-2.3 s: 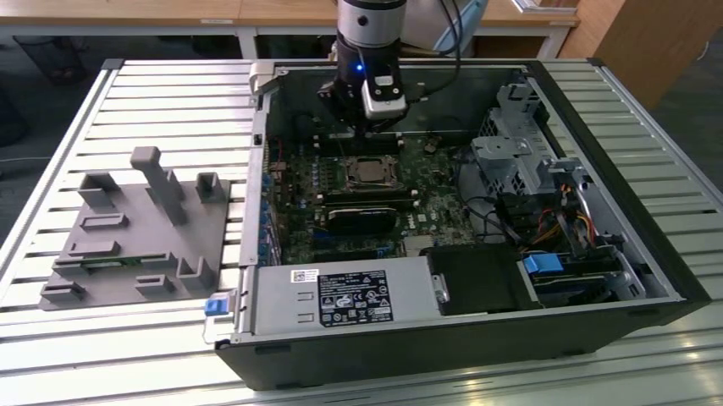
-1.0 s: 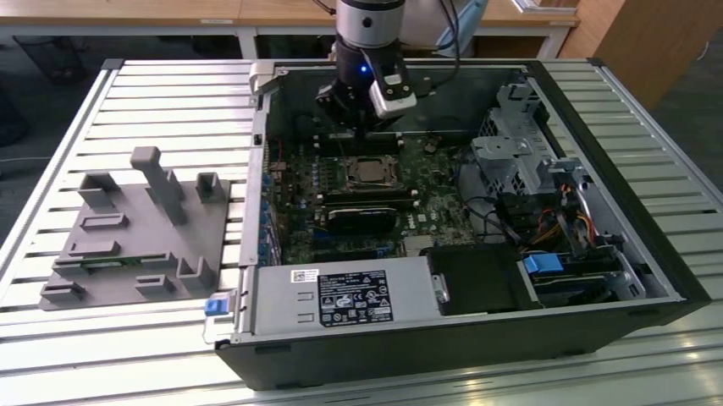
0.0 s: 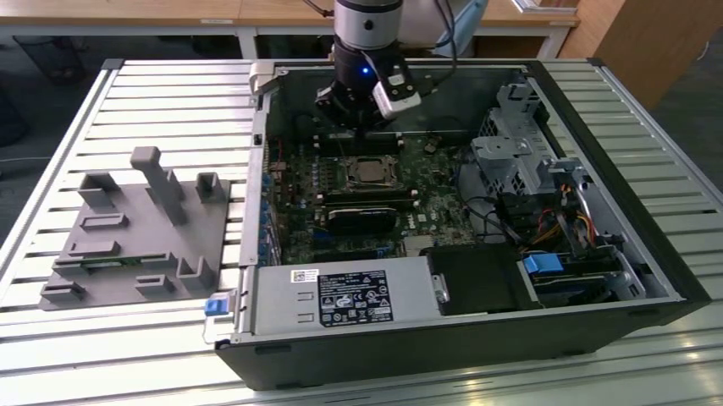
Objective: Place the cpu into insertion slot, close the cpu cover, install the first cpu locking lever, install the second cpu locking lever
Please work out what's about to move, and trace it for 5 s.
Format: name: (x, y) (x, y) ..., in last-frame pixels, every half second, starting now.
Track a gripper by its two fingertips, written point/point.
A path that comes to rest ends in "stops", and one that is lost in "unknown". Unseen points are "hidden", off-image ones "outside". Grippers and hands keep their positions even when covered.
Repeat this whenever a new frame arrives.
gripper: (361, 148)/(360, 148) (355, 148)/(355, 148) (349, 149)/(349, 148) (341, 149)/(341, 149) (336, 148)/(336, 148) (332, 147)/(332, 147) (331, 144)/(330, 144) (330, 140)/(330, 140) (330, 138)/(330, 138) (339, 138)/(339, 138) (353, 138)/(353, 138)

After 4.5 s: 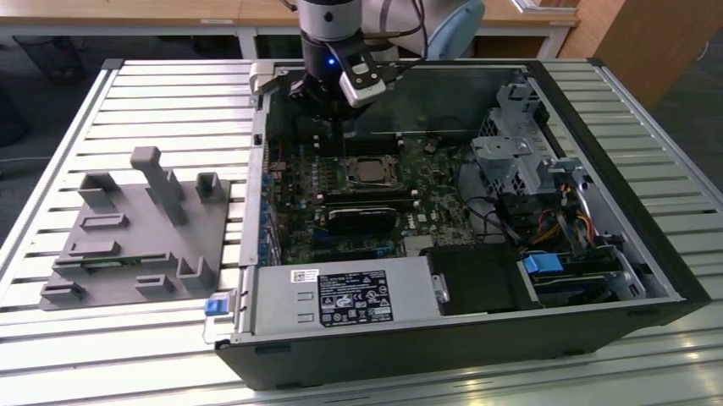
metal CPU locking lever: (345, 144) (351, 145) (355, 146) stops
gripper: (339, 138)/(339, 138) (353, 138)/(353, 138) (366, 138)/(366, 138) stops

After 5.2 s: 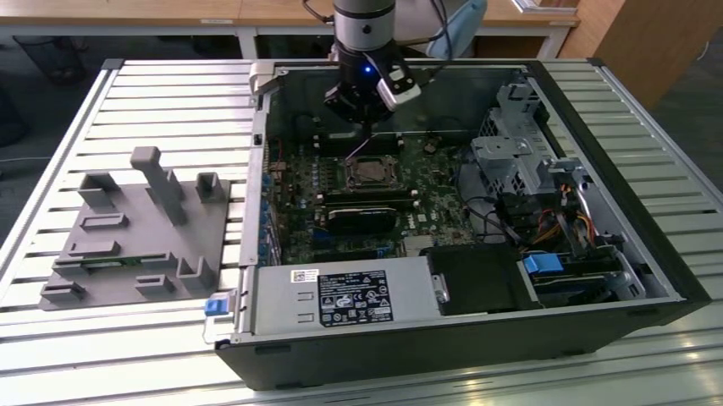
gripper: (369, 138)/(369, 138) (368, 136)/(367, 136) (366, 134)/(366, 134) (363, 133)/(362, 133) (359, 133)/(359, 133) (357, 132)/(357, 132) (356, 131)/(355, 131) (355, 131)/(355, 131) (355, 129)/(354, 129) (350, 129)/(350, 129) (347, 129)/(346, 129)

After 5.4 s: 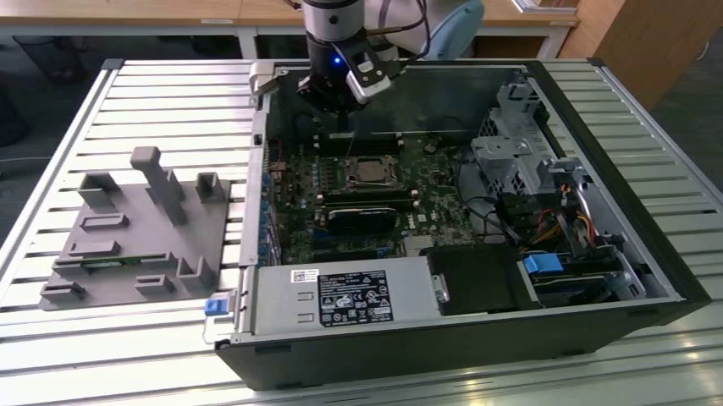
gripper: (346, 128)/(345, 128) (346, 131)/(346, 131) (347, 135)/(346, 135) (353, 136)/(352, 136) (357, 136)/(356, 136) (359, 136)/(359, 136) (361, 138)/(361, 138) (364, 139)/(363, 139) (366, 139)/(366, 139) stops

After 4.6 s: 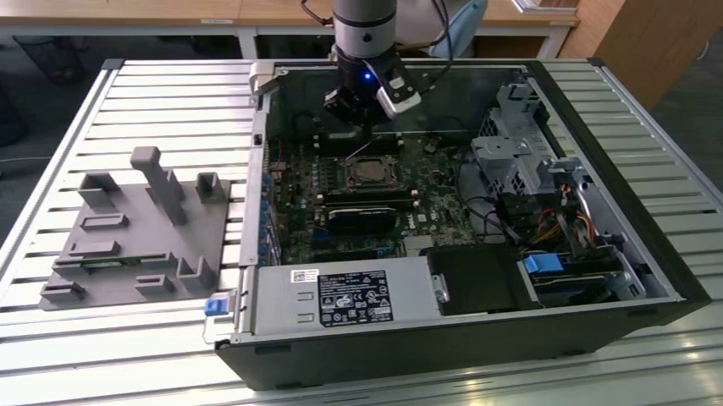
gripper: (369, 140)/(368, 140) (371, 141)/(371, 141) (375, 143)/(375, 143) (378, 144)/(378, 145) (381, 145)/(380, 145) (381, 147)/(381, 147) (381, 147)/(380, 147) stops

